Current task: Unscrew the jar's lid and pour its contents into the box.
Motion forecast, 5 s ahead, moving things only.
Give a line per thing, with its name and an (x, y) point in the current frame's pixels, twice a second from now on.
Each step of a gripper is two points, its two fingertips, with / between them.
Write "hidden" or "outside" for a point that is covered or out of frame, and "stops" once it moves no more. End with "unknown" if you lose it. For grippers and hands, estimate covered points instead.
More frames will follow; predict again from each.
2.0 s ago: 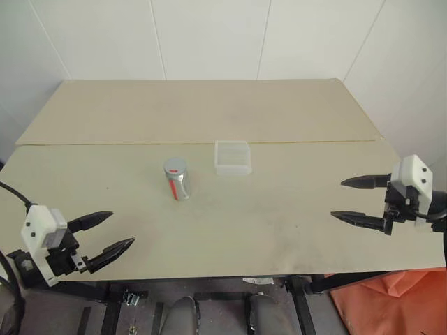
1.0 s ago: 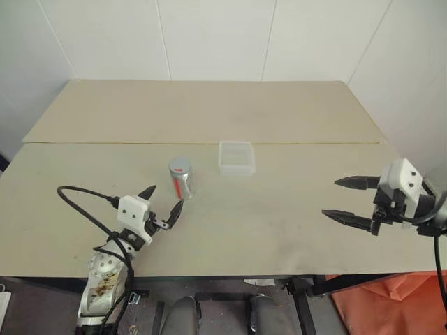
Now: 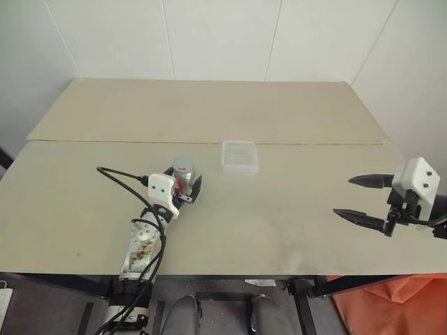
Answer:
silver jar with red stripe: (185, 179) (186, 177) (206, 181) (219, 185) (221, 187) (223, 187) (226, 201) (230, 203) (233, 202) (232, 197) (232, 193)
gray lid with red mark: (184, 164) (184, 163) (205, 166) (219, 170) (221, 172) (223, 172) (226, 184) (230, 186) (233, 185) (233, 181) (234, 179)
left gripper: (175, 166)/(202, 174) (177, 170)/(199, 172) (198, 172)/(221, 180) (212, 177)/(233, 186) (213, 179)/(235, 187) (214, 179)/(236, 190) (221, 189)/(242, 204) (225, 191)/(246, 207) (227, 189)/(248, 205) (226, 184)/(247, 198) (224, 181)/(245, 195)
right gripper: (348, 181)/(332, 210) (342, 179)/(325, 208) (247, 149)/(223, 171) (227, 155)/(202, 179) (224, 156)/(203, 180) (223, 158)/(206, 175) (217, 170)/(213, 195) (214, 176)/(226, 201) (226, 169)/(232, 199) (244, 158)/(231, 192) (235, 156)/(211, 184)

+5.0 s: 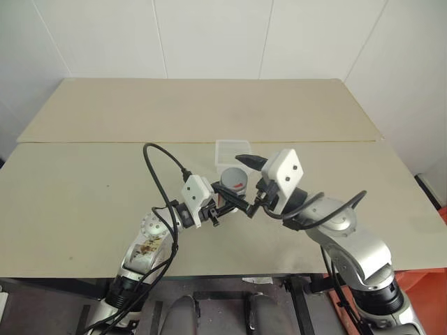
silver jar with red stripe: (232, 193) (232, 192) (233, 194) (240, 206) (240, 203) (245, 205) stops
gray lid with red mark: (234, 179) (234, 177) (235, 179) (240, 191) (240, 188) (246, 191) stops
left gripper: (224, 181)/(245, 195) (224, 181)/(246, 194) (226, 183)/(247, 197) (235, 192)/(255, 210) (234, 190)/(254, 208) (240, 193)/(261, 210) stops
right gripper: (235, 156)/(211, 184) (233, 163)/(215, 183) (233, 165)/(217, 186) (224, 181)/(231, 208) (223, 181)/(234, 207) (240, 167)/(255, 202) (246, 170)/(258, 209) (247, 171)/(256, 210) (253, 166)/(258, 203) (256, 165)/(262, 203) (227, 170)/(234, 210)

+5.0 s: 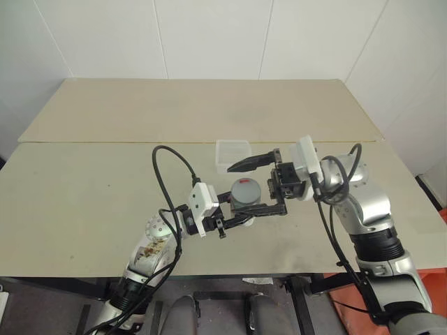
silver jar with red stripe: (245, 204) (244, 204) (244, 205) (246, 206) (247, 207) (246, 206) (238, 198) (229, 190) (222, 177) (226, 150) (231, 123)
gray lid with red mark: (246, 191) (244, 190) (245, 191) (247, 193) (248, 194) (252, 196) (268, 201) (283, 207) (292, 213) (294, 214) (295, 216)
left gripper: (240, 192)/(260, 210) (238, 191)/(258, 209) (239, 192)/(259, 210) (240, 195)/(260, 212) (242, 195)/(262, 213) (241, 194)/(261, 212) (232, 186)/(252, 204) (224, 179)/(242, 196) (217, 167)/(235, 181) (224, 141)/(239, 151) (231, 115)/(244, 121)
right gripper: (227, 170)/(234, 210) (238, 168)/(241, 206) (246, 171)/(250, 209) (253, 175)/(257, 214) (245, 180)/(249, 212) (245, 184)/(246, 211) (263, 191)/(259, 212) (280, 198)/(272, 213) (293, 202)/(278, 218) (298, 191)/(279, 206) (304, 180)/(279, 194)

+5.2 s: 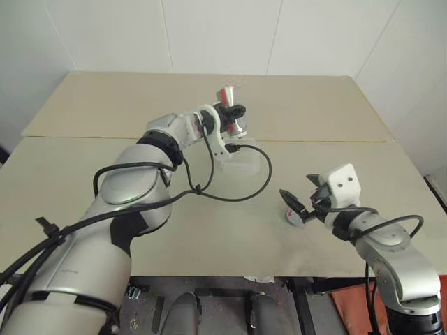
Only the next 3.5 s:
silver jar with red stripe: (233, 112) (220, 104) (197, 124) (190, 149) (189, 160) (187, 161) stops
gray lid with red mark: (295, 217) (295, 217) (293, 215) (291, 213) (289, 213) stops
left gripper: (234, 105)/(246, 110) (218, 98)/(233, 97) (188, 116)/(209, 120) (180, 142)/(200, 145) (179, 154)/(204, 157) (171, 160)/(201, 166) (153, 180)/(175, 200) (131, 202)/(142, 239)
right gripper: (306, 176)/(279, 189) (306, 176)/(280, 188) (298, 179)/(273, 193) (296, 183)/(271, 197) (296, 183)/(272, 198) (293, 183)/(269, 198) (300, 183)/(282, 206) (327, 185)/(316, 219)

